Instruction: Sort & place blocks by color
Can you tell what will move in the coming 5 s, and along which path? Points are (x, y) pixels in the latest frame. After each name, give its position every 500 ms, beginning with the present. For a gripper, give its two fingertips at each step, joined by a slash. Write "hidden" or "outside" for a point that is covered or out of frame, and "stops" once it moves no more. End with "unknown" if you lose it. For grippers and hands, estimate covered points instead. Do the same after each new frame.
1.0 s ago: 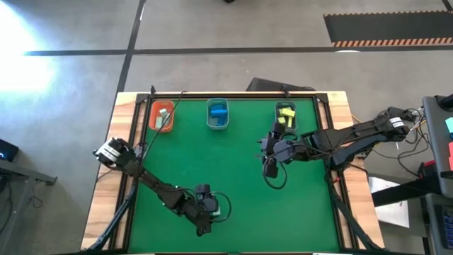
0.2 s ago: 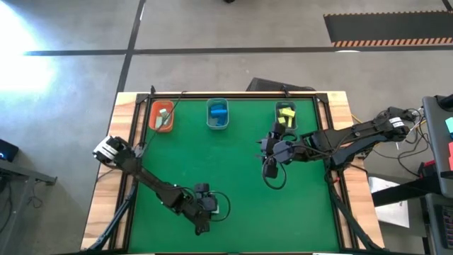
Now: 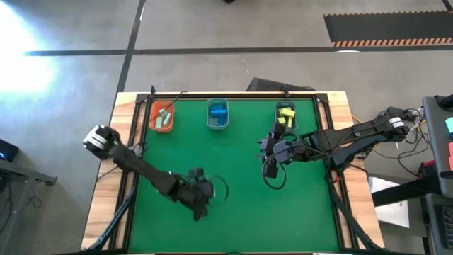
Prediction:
mint green block: (211, 192) (183, 127) hidden hidden hidden (165, 120) stops
robot's left gripper: (213, 192)/(214, 198) (185, 127)/(189, 130) (164, 114)/(169, 116) (162, 118)/(169, 119) (167, 118)/(174, 120) (181, 132)/(185, 139) (181, 146)/(182, 148) stops
robot's right gripper: (255, 154)/(257, 143) (254, 155)/(257, 144) (253, 156)/(256, 145) (253, 156)/(256, 146) (254, 159)/(255, 149) (260, 158)/(261, 147) (276, 148)/(278, 137) (287, 140)/(291, 130) (287, 143)/(290, 134) stops

